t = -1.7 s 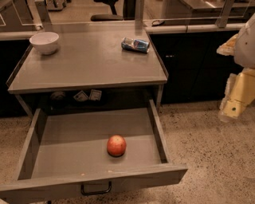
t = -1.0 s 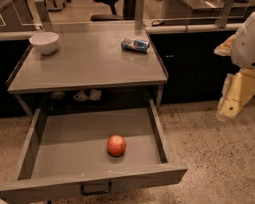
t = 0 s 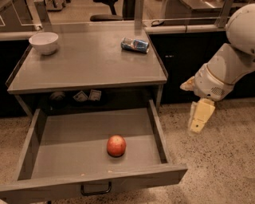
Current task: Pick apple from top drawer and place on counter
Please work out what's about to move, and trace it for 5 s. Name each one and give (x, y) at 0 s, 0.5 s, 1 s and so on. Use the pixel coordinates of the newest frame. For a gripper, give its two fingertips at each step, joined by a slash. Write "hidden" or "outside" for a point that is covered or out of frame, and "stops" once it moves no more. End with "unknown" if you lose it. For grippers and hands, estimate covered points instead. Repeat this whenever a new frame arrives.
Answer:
robot gripper: (180, 87)/(192, 133) (181, 87)/(192, 134) (176, 84)/(184, 132) (167, 79)/(173, 129) (159, 75)/(161, 126) (133, 82)/(140, 135) (118, 90)/(128, 144) (111, 95)/(122, 149) (111, 98)/(120, 151) (114, 104)/(121, 155) (117, 113)/(122, 161)

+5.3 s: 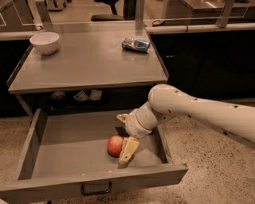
red apple: (116, 145) (116, 145) (116, 145) (117, 145) (117, 145) (117, 144) (116, 137) (116, 121) (115, 104) (114, 81) (110, 67)
robot gripper: (117, 117)/(122, 163) (110, 122)/(116, 165) (107, 126)/(112, 163) (106, 131)/(111, 159) (106, 136)/(109, 155) (105, 136)/(108, 153) (104, 129)/(107, 149) (103, 113)/(106, 131) (102, 96)/(104, 114) (100, 72)/(103, 89) (97, 58)/(99, 75)

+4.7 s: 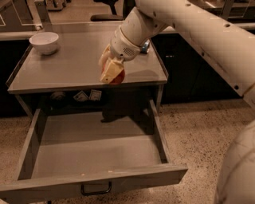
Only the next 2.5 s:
red apple: (113, 73) (109, 64) (107, 64) (105, 67) stops
robot gripper: (99, 64)/(102, 82) (96, 55)/(97, 72) (94, 56)/(95, 71) (94, 59)/(94, 73) stops

